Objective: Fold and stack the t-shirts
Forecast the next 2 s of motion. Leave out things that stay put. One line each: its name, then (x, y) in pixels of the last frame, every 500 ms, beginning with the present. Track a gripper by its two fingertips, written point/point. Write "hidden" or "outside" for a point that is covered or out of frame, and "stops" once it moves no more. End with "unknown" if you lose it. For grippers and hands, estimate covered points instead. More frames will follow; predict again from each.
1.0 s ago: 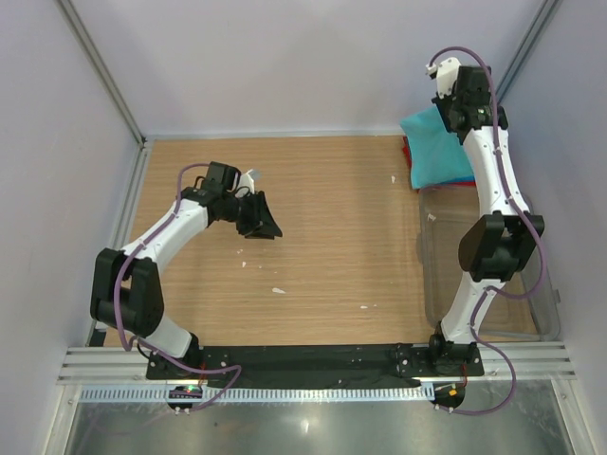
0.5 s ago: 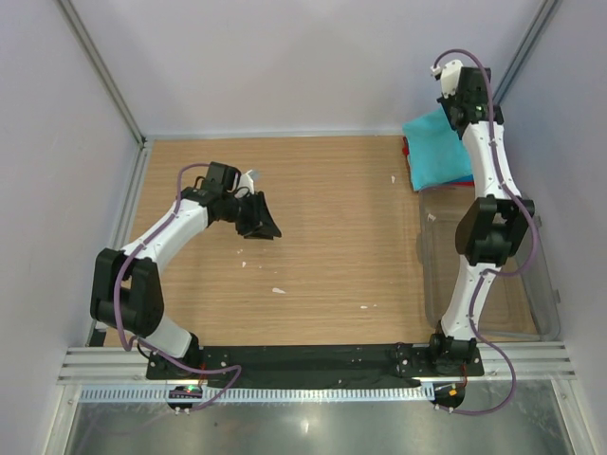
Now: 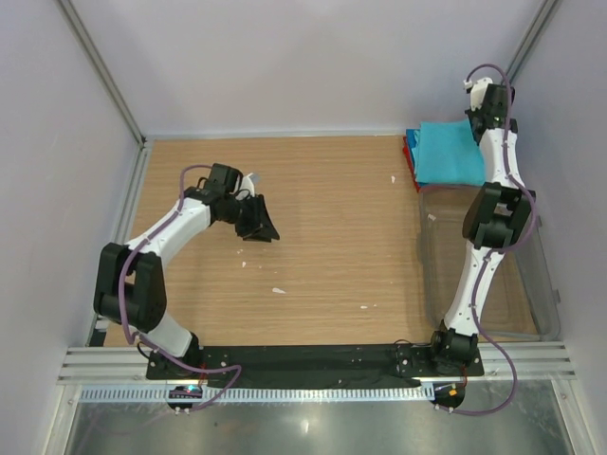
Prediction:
robot's left gripper: (273, 239)/(279, 237) (272, 240)/(278, 238) (272, 241)/(278, 238) (272, 241)/(278, 238) (269, 199)/(278, 197)
robot's right gripper: (483, 131)/(484, 131) (476, 126)/(477, 126) (478, 123)/(479, 123) (475, 121)/(497, 115) (441, 95)/(480, 99)

